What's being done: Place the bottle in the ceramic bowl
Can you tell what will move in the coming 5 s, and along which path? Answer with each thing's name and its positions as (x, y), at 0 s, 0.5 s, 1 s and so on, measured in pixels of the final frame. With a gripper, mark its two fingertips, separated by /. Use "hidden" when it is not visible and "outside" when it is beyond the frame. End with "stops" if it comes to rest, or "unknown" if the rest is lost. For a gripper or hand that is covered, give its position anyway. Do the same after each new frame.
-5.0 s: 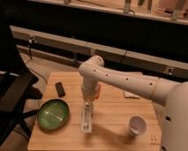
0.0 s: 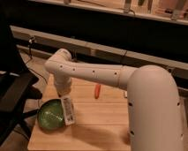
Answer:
clear labelled bottle: (68, 110) (67, 110) (66, 110) (66, 110) (65, 110) (64, 109) (64, 109) (63, 109) (62, 109) stops
robot's right gripper: (67, 96)/(65, 97) (65, 96)/(63, 97) (63, 96)/(61, 97) (62, 96)/(60, 97) (61, 96)/(59, 97) (60, 97)/(58, 97) (59, 97)/(57, 98) (59, 97)/(56, 98) (58, 97)/(55, 98) (61, 96)/(52, 99) (61, 95)/(52, 99)

